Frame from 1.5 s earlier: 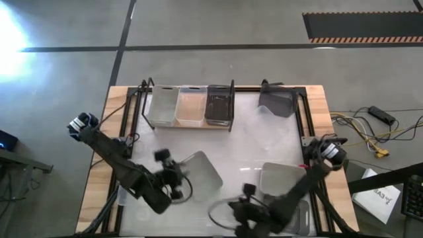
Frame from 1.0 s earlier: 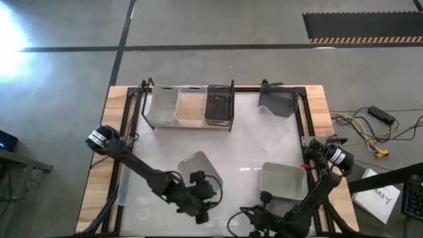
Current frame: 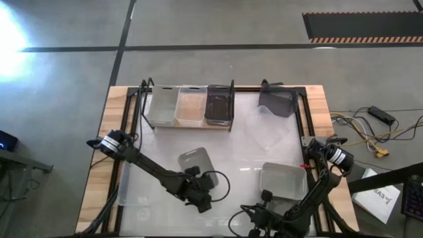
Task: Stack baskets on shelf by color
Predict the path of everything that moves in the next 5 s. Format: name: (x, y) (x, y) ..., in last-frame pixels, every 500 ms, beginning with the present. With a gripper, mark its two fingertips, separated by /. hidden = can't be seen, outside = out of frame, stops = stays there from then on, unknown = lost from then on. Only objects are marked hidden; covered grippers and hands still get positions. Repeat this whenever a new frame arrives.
gray-green plastic basket: (198, 169) (193, 146) (189, 122) (170, 99) (163, 93) (162, 95) (163, 99) stops
robot's left gripper: (207, 187)/(208, 190) (191, 191)/(191, 191) (185, 160)/(185, 160) (166, 116)/(166, 116) (159, 114)/(159, 114) (159, 116)/(159, 116) (160, 115)/(160, 119) (163, 110)/(163, 116) (172, 135)/(172, 140) (156, 180)/(157, 184) (144, 170)/(150, 174)

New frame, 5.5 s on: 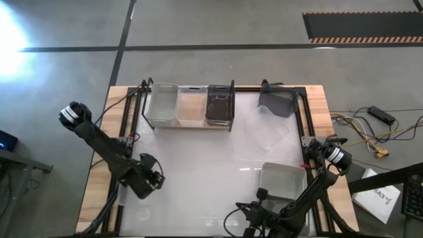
clear plastic basket: (137, 182) (159, 186) (165, 190) (167, 191) (173, 189) (179, 187) (183, 178) (186, 162) (190, 136) (194, 110) (195, 95)
robot's left gripper: (153, 172)/(159, 176) (181, 189)/(181, 189) (186, 202)/(185, 206) (177, 193)/(177, 200) (187, 178)/(185, 183) (185, 165)/(182, 172) (182, 172)/(182, 172) (181, 161)/(181, 161) (178, 129)/(178, 129) (184, 96)/(184, 96) (176, 92)/(176, 92)

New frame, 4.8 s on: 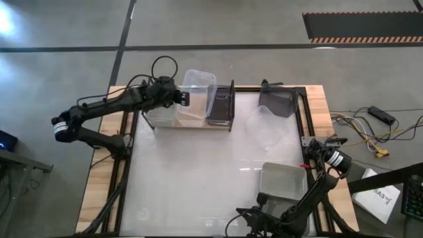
clear plastic basket: (197, 94) (193, 98) (190, 101) stops
dark translucent basket: (286, 214) (286, 214) (286, 214) (286, 214) (286, 214) (286, 214) (286, 214) (286, 214) (274, 212) (254, 210) (228, 181)
gray-green plastic basket: (284, 181) (284, 181) (284, 181) (284, 181) (284, 181) (284, 181) (284, 181) (284, 181) (283, 180) (282, 179) (275, 173)
robot's left gripper: (181, 92)/(181, 92) (173, 95)/(173, 95) (173, 96)/(176, 96) (183, 94)/(187, 98) (191, 123)/(192, 125) (200, 121)/(200, 122) (204, 145)/(204, 146) (197, 180)/(197, 180) (197, 186)/(197, 186) stops
robot's right gripper: (236, 208)/(236, 208) (237, 209)/(237, 209) (237, 209)/(237, 209) (237, 209)/(237, 209) (246, 219)/(246, 219) (261, 236)/(261, 236) (274, 235)/(274, 235) (278, 235)/(277, 227) (272, 237)/(271, 230) outside (225, 201)/(225, 201)

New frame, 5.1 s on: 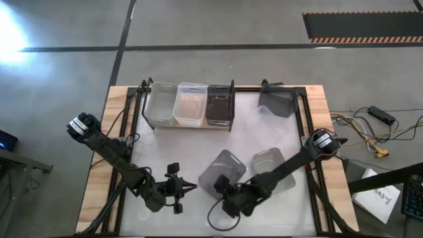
dark translucent basket: (222, 174) (220, 172) (220, 172) (214, 146) (209, 121) (209, 93) (218, 93) (222, 95) stops
robot's left gripper: (197, 186)/(197, 186) (197, 186)/(197, 186) (196, 186)/(196, 186) (192, 192)/(192, 192) (183, 194)/(183, 194) stops
robot's right gripper: (224, 198)/(224, 197) (217, 200)/(216, 191) (206, 197)/(208, 188) (221, 208)/(221, 208) (218, 177)/(218, 177) (215, 116)/(215, 116) (222, 116)/(222, 116) (227, 116)/(227, 116) (228, 117)/(229, 111) (219, 117)/(220, 115) (226, 115)/(226, 115)

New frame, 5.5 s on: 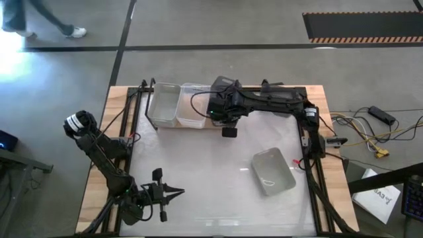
robot's left gripper: (184, 191)/(184, 191) (188, 182)/(188, 183) (198, 141)/(198, 141) (198, 119)/(198, 119) (202, 119)/(202, 119) (212, 100)/(212, 101) (214, 101)/(214, 101) (206, 103)/(206, 103) (190, 103)/(190, 103) stops
robot's right gripper: (228, 117)/(228, 117) (227, 114)/(228, 109) (229, 120)/(230, 115) (222, 119)/(224, 111) (217, 113)/(218, 112) (220, 113)/(220, 113) (220, 113)/(220, 113) (218, 117)/(217, 112) (227, 108)/(228, 103) (254, 91)/(254, 91) (241, 92)/(241, 92)

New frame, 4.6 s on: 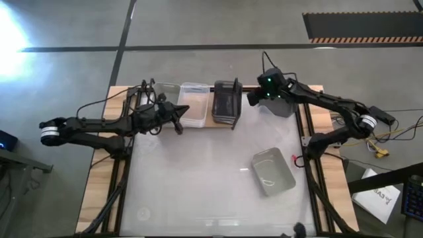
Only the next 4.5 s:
robot's left gripper: (189, 106)/(189, 106) (190, 106)/(190, 106) (190, 107)/(190, 107) (190, 107)/(190, 107) (191, 108)/(191, 108) (189, 101)/(189, 101) (145, 91)/(145, 91) (134, 105)/(134, 105) (135, 119)/(135, 119) (150, 115)/(150, 115)
robot's right gripper: (252, 91)/(252, 91) (239, 90)/(239, 90) (246, 92)/(246, 92) (241, 105)/(241, 105) (236, 106)/(236, 106) (236, 101)/(236, 101) (235, 104)/(235, 104) (239, 108)/(239, 108) (245, 109)/(245, 109) (247, 107)/(247, 107)

